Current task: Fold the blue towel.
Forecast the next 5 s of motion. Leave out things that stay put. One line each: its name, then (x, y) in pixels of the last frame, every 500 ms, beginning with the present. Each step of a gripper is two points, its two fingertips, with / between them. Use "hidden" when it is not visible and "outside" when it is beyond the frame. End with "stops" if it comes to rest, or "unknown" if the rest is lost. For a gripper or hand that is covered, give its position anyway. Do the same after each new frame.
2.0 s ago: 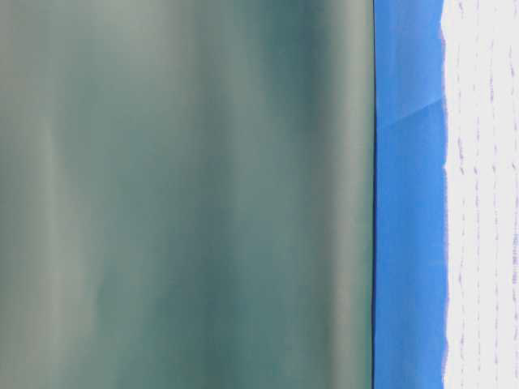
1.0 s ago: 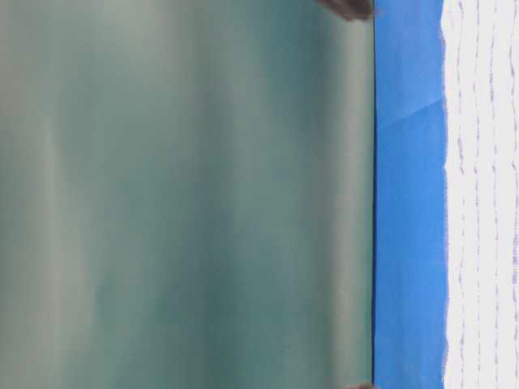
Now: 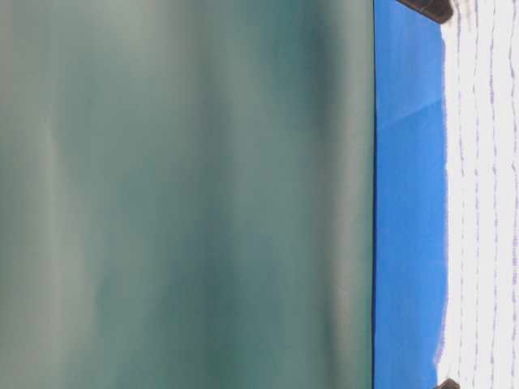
white towel with blue stripes: (483, 195) (480, 197) (471, 197) (468, 201) (481, 240) (507, 337) hidden hidden hidden hidden hidden
left gripper: (457, 384)/(453, 382) (437, 379)/(432, 376) (422, 379)/(417, 375) outside outside outside outside outside outside outside outside
right gripper: (449, 17)/(444, 21) (431, 20)/(425, 24) (415, 17)/(408, 22) (424, 9)/(417, 14) outside outside outside outside outside outside outside

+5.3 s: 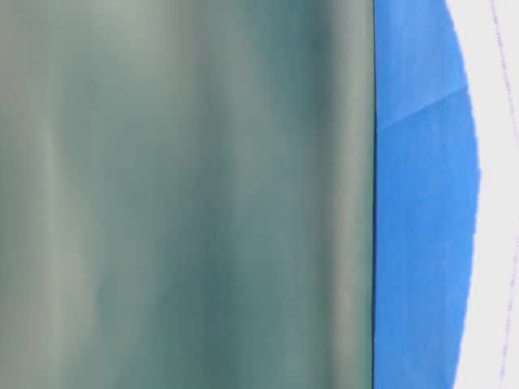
white towel with blue stripes: (493, 193) (468, 182) (447, 152) (431, 98) (415, 47) (436, 93) (460, 150) (461, 162) (467, 166) (468, 170) (468, 172)
left gripper: outside outside (406, 319)/(400, 317) (381, 155)/(375, 154) (356, 0)/(349, 0) (413, 80)/(406, 77) (495, 179)/(487, 174) (516, 200)/(511, 194) (517, 233)/(517, 221) (496, 290)/(483, 275) (373, 363)/(364, 357)
right gripper: outside outside (345, 50)/(340, 56) (307, 70)/(302, 75) (273, 87)/(268, 91) (313, 124)/(308, 128) (355, 187)/(351, 192) (375, 199)/(370, 204) (392, 205)/(385, 211) (353, 197)/(346, 203) (308, 127)/(298, 132)

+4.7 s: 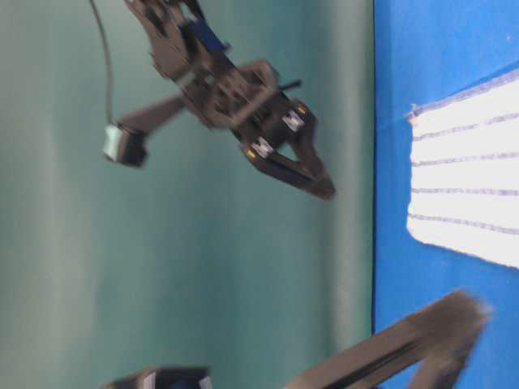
white towel with blue stripes: (468, 172) (468, 172) (468, 172) (468, 172) (468, 172) (468, 172) (466, 172) (463, 173) (457, 178) (431, 182) (415, 183)
left gripper: (485, 310)/(466, 293) (323, 387)/(319, 385) (319, 352)/(312, 347) (344, 259)/(337, 255) (394, 226)/(388, 222) (426, 213)/(420, 208) (429, 212)/(424, 207) (426, 217)/(421, 213) (413, 233)/(408, 228) (358, 236)/(352, 231) (341, 252)/(334, 247)
right gripper: (333, 191)/(328, 198) (297, 99)/(285, 103) (314, 81)/(304, 86) (354, 98)/(348, 103) (403, 117)/(397, 123) (428, 123)/(422, 128) (427, 124)/(422, 130) (418, 129)/(413, 134) (398, 142)/(392, 147) (353, 132)/(347, 137) (337, 116)/(330, 121)

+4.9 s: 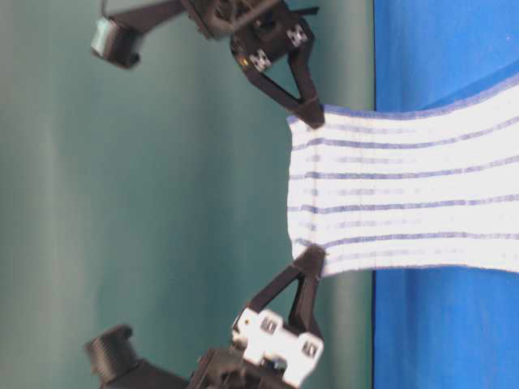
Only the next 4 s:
white towel with blue stripes: (410, 185) (434, 175) (466, 164) (492, 160) (494, 168) stops
left gripper: (323, 251)/(316, 246) (400, 253)/(392, 248) (476, 254)/(467, 249) (517, 263)/(509, 254) (507, 296)/(486, 279) (402, 351)/(381, 341) (283, 387)/(280, 387) outside outside
right gripper: (322, 122)/(315, 127) (386, 96)/(379, 102) (456, 76)/(448, 83) (509, 61)/(504, 70) (516, 53)/(496, 67) (426, 42)/(395, 56) (313, 23)/(299, 30) outside outside

